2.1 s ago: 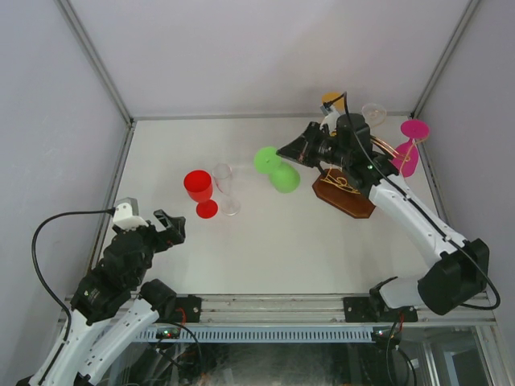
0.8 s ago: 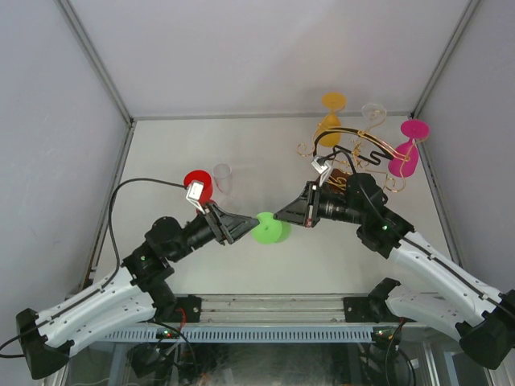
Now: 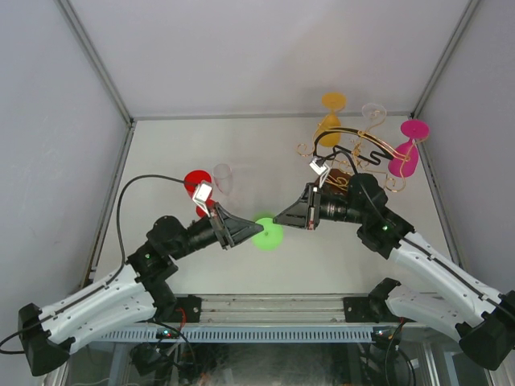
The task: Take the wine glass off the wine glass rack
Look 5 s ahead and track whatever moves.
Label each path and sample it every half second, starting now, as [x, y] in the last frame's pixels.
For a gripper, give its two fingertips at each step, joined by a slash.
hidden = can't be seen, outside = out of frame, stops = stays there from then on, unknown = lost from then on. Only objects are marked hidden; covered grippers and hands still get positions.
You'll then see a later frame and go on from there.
green wine glass: [266, 232] [252, 228] [248, 226] [245, 225] [248, 225] [256, 228] [266, 236] [266, 248] stops
robot's left gripper: [262, 226]/[262, 226] [245, 225]/[245, 225] [242, 224]/[242, 224] [239, 223]/[239, 223] [239, 222]/[241, 224] [228, 228]/[240, 232] [224, 229]/[238, 231] [235, 210]/[247, 210] [252, 220]/[262, 223] [246, 209]/[260, 217] [254, 228]/[263, 238]
robot's right gripper: [274, 219]/[274, 218] [272, 236]/[276, 231] [256, 234]/[261, 233] [246, 234]/[248, 234] [247, 233]/[247, 233] [262, 254]/[263, 254] [280, 273]/[279, 272] [284, 286]/[284, 285] stops

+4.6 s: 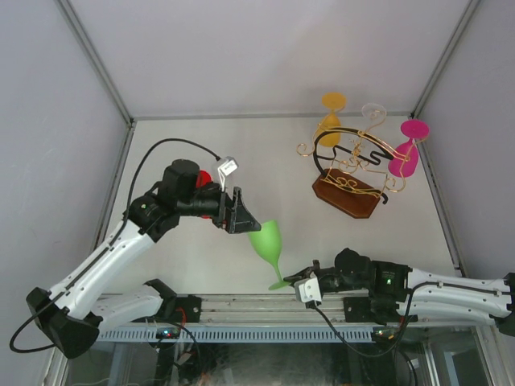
green wine glass: [268, 247] [266, 250] [264, 254] [263, 251] [262, 249] [253, 243] [244, 237] [229, 229] [204, 219] [196, 222] [195, 220]
robot's left gripper: [246, 218]/[260, 226] [256, 231]/[264, 241] [259, 239]/[264, 249] [259, 241]/[261, 248] [260, 243]/[260, 243] [262, 244]/[262, 244] [250, 240]/[250, 240] [232, 223]/[232, 223] [211, 215]/[211, 215] [204, 219]/[204, 219] [208, 214]/[208, 214]
robot's right gripper: [284, 282]/[283, 281] [283, 286]/[283, 285] [282, 286]/[282, 286] [282, 279]/[282, 278] [282, 275]/[282, 274] [286, 273]/[286, 265] [286, 267]/[286, 258] [292, 259]/[294, 250] [296, 252]/[303, 237] stops

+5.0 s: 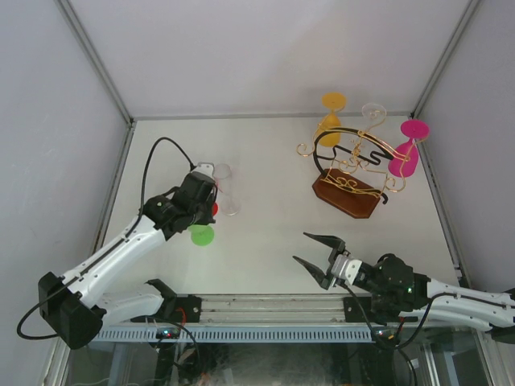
robot's left gripper: [208, 214]/[208, 214] [210, 209]/[210, 209] [210, 209]/[211, 209] [208, 209]/[210, 210] [203, 207]/[210, 208] [181, 206]/[195, 206] [161, 227]/[185, 225] stops
robot's right gripper: [294, 254]/[303, 234] [294, 253]/[305, 232] [297, 249]/[308, 229] [297, 247]/[308, 227] [297, 246]/[308, 226] [292, 236]/[311, 211] [312, 179]/[341, 167] [395, 135]/[426, 147] [429, 129]/[447, 150] [428, 125]/[437, 139] [427, 121]/[439, 137]

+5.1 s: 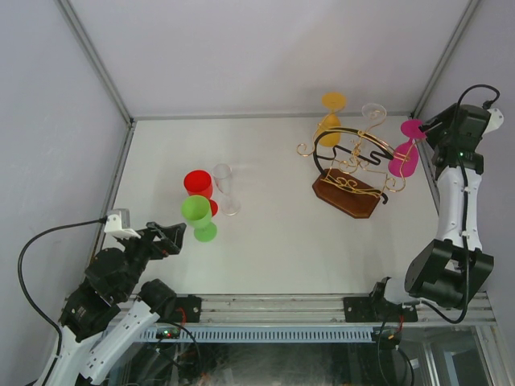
pink wine glass: [408, 149] [408, 149] [408, 149] [406, 150] [406, 149] [407, 148] [410, 148] [412, 150] [415, 151] stops
robot's right gripper: [427, 124]/[439, 140] [425, 124]/[433, 138] [424, 122]/[430, 133] [423, 126]/[427, 134] [427, 130]/[429, 134] [427, 133]/[429, 136] stops

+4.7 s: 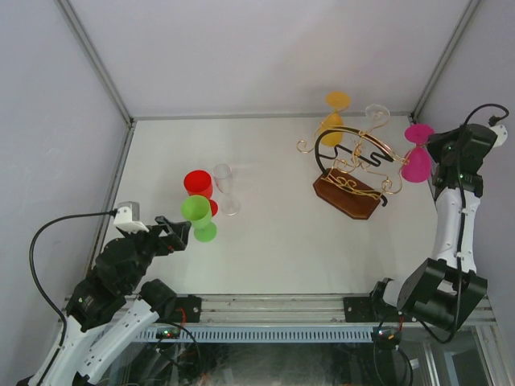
pink wine glass: [417, 154] [418, 152] [420, 150] [429, 152] [425, 154] [413, 154] [421, 140] [447, 138] [444, 171] [422, 202] [388, 211]
robot's right gripper: [431, 136]/[432, 137] [431, 136]/[431, 136] [437, 136]/[437, 137] [445, 135]/[445, 136] [441, 137]/[441, 137] [427, 135]/[427, 135] [432, 121]/[432, 121] [459, 116]/[459, 117] [454, 156]/[454, 157] [432, 198]/[433, 198] [405, 204]/[405, 205]

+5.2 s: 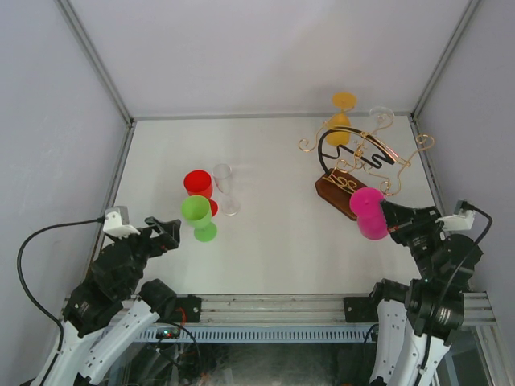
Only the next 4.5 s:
pink wine glass: [370, 213] [336, 217] [287, 237] [271, 233] [269, 232] [269, 232] [269, 232] [262, 226] [259, 225] [256, 223]
robot's left gripper: [151, 227]/[177, 220] [149, 229]/[172, 218] [191, 229]/[206, 226] [217, 226]/[229, 227] [250, 225]/[256, 228] [258, 228]/[260, 231] [261, 234]/[261, 234] [254, 231]/[254, 231] [251, 228]/[251, 228] [248, 226]/[248, 226]
robot's right gripper: [383, 200]/[383, 201] [347, 202]/[347, 202] [291, 228]/[291, 228] [272, 228]/[273, 227] [274, 227]/[274, 227] [277, 227]/[277, 227] [276, 226]/[276, 225] [277, 241]/[281, 231] [264, 244]/[268, 239] [261, 239]/[263, 235]

